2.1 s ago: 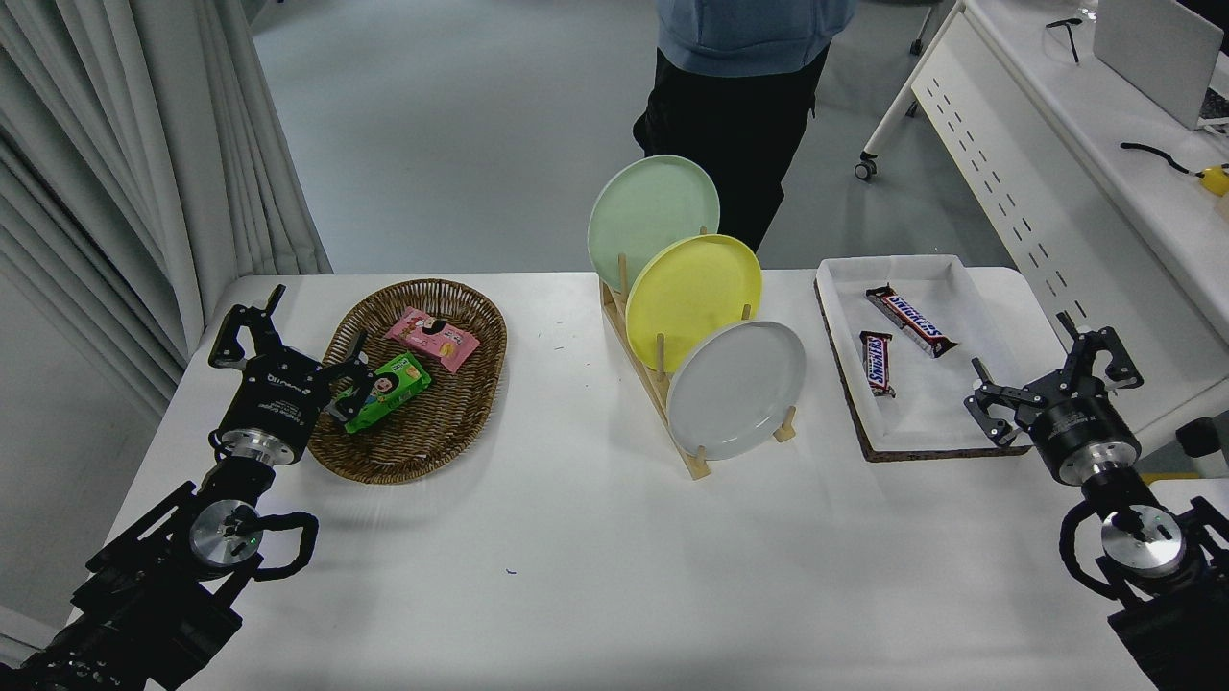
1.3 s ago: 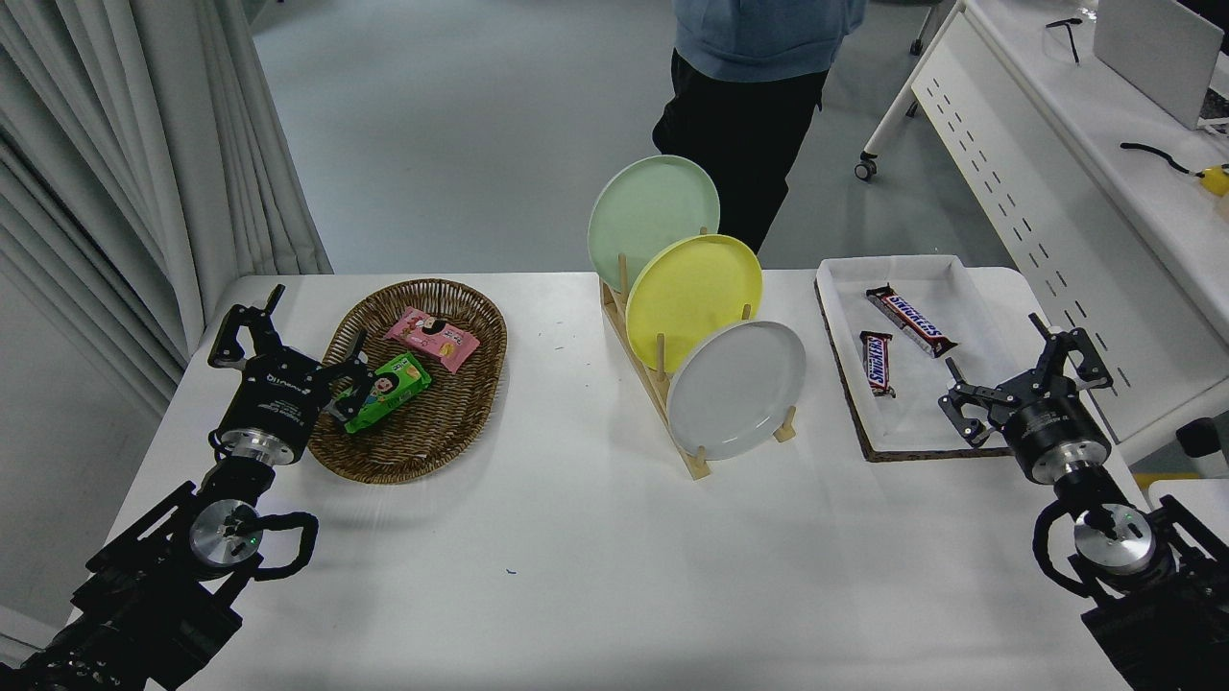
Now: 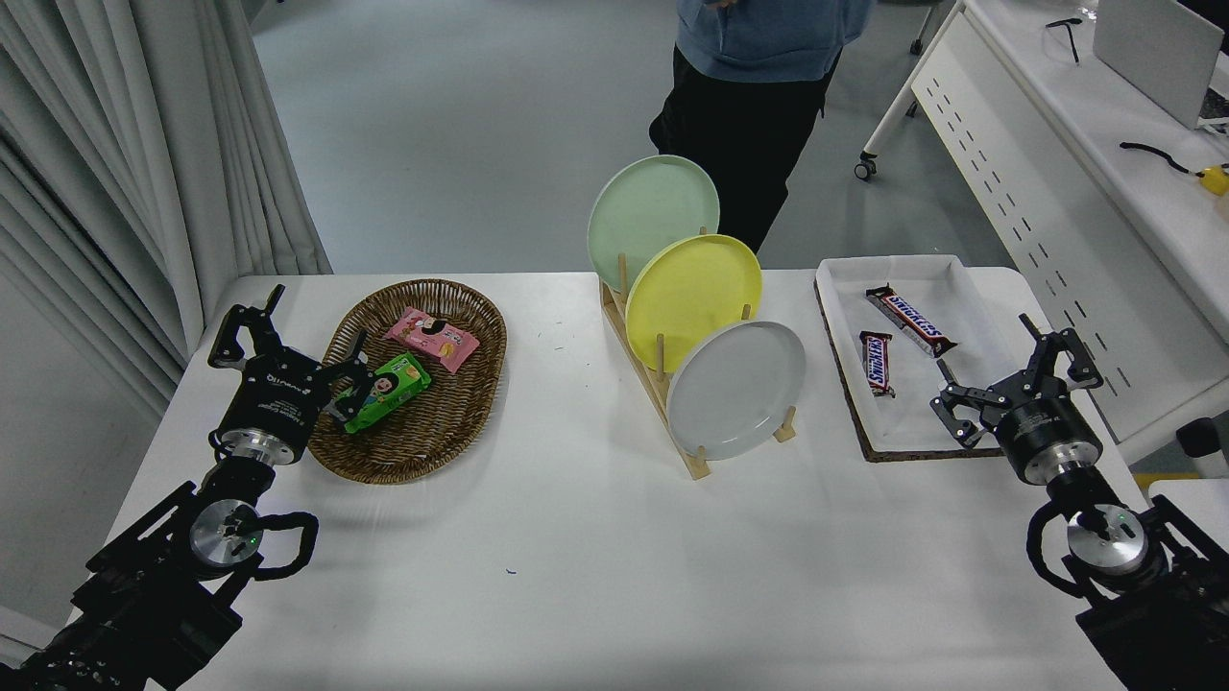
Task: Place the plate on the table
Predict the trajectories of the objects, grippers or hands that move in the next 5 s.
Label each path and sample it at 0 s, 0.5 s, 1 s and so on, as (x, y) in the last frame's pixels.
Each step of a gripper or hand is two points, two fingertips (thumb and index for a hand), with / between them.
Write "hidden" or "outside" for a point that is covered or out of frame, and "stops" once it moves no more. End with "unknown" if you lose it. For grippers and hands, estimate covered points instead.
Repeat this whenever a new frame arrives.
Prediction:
robot's right gripper: (1026, 322)/(950, 362) (1002, 302)/(938, 356) (937, 306)/(908, 380) (916, 305)/(908, 386) (857, 300)/(860, 382) (800, 278)/(810, 360) (766, 281)/(776, 360) (742, 287)/(750, 360) (736, 290)/(740, 339) (743, 289)/(745, 323) (747, 291)/(749, 318)

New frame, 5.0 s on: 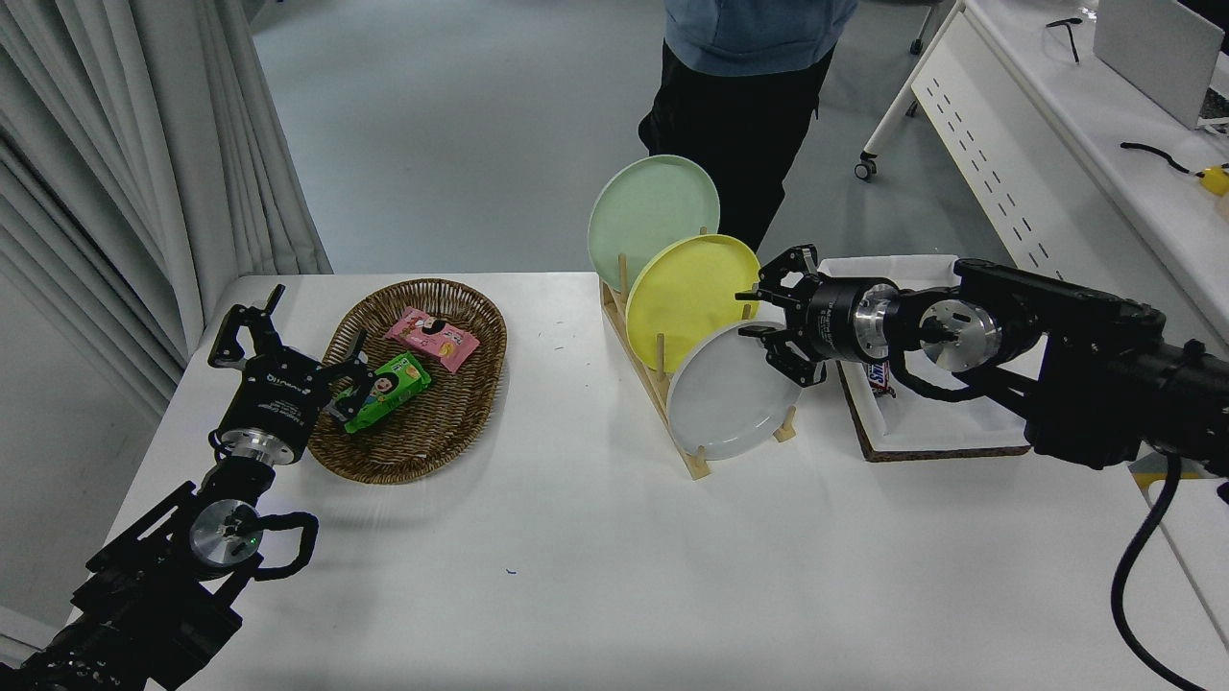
grey plate: (735, 390) (735, 390) (735, 390) (735, 390) (735, 390) (735, 390) (736, 390) (738, 389) (736, 373) (730, 316) (727, 235)
human hand: outside (703, 67)/(697, 81) (690, 70)/(684, 85) (639, 92)/(632, 104) (643, 90)/(639, 98) (638, 88)/(636, 96) outside outside outside outside outside
robot's right gripper: (747, 291)/(749, 318) (748, 294)/(749, 316) (750, 297)/(751, 314) (756, 300)/(757, 315) (756, 301)/(756, 315) (755, 306)/(756, 313) (755, 312)/(755, 313) (755, 314)/(755, 314) (751, 291)/(751, 291) (752, 224)/(752, 224) (764, 127)/(764, 127)

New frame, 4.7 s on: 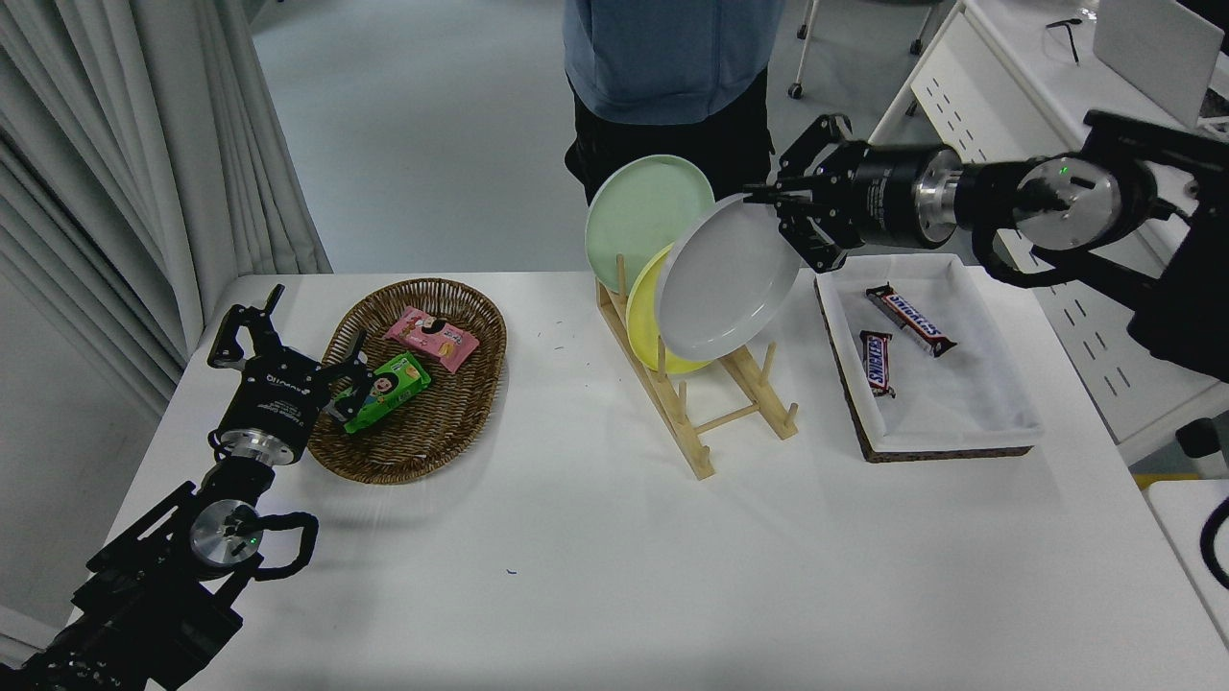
grey plate: (728, 276) (726, 206) (689, 249) (650, 364) (607, 465) (569, 517) (573, 541) (580, 561) (582, 580) stops
robot's right gripper: (755, 184)/(755, 184) (765, 99)/(765, 99) (732, 154)/(732, 154) (696, 278)/(696, 278) (654, 374)/(654, 374) (619, 439)/(619, 439) (635, 470)/(635, 470) (650, 505)/(650, 505) (650, 527)/(650, 527) stops

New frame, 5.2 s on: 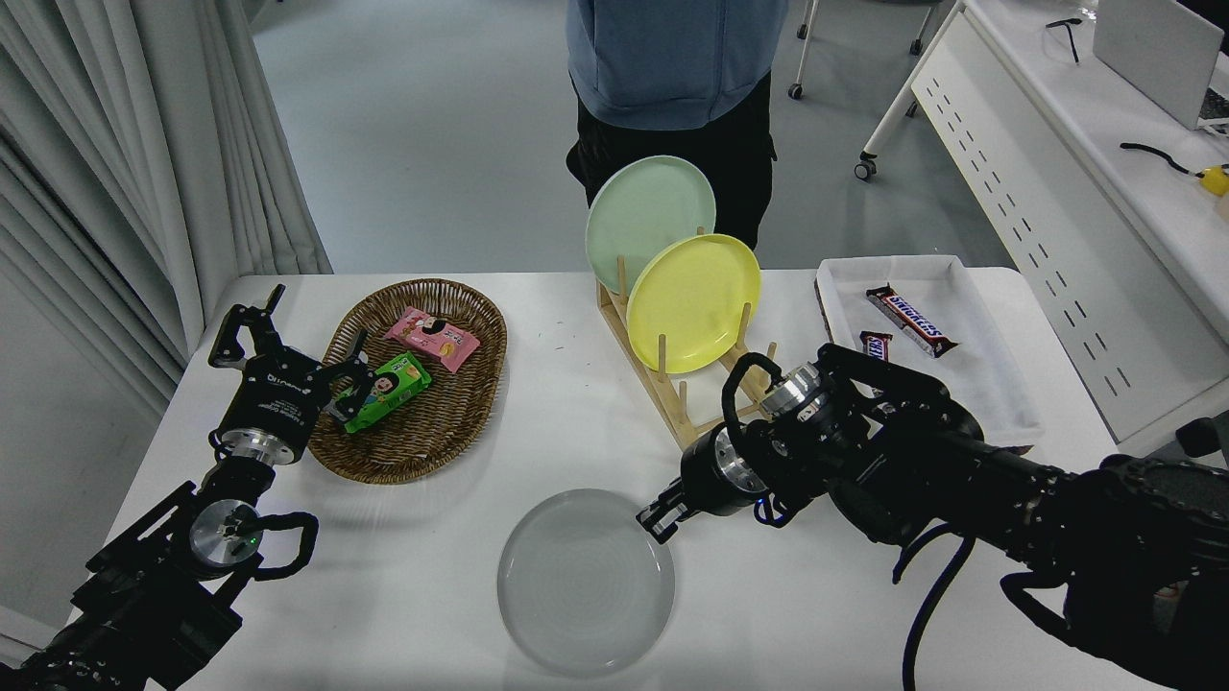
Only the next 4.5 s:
robot's right gripper: (655, 527)/(655, 527) (685, 500)/(645, 540) (637, 485)/(594, 540) (613, 455)/(581, 525) (589, 295)/(571, 386) (645, 97)/(603, 198) outside/(780, 61) (987, 51)/(909, 122) (1036, 183)/(960, 239) (1028, 270)/(950, 313)

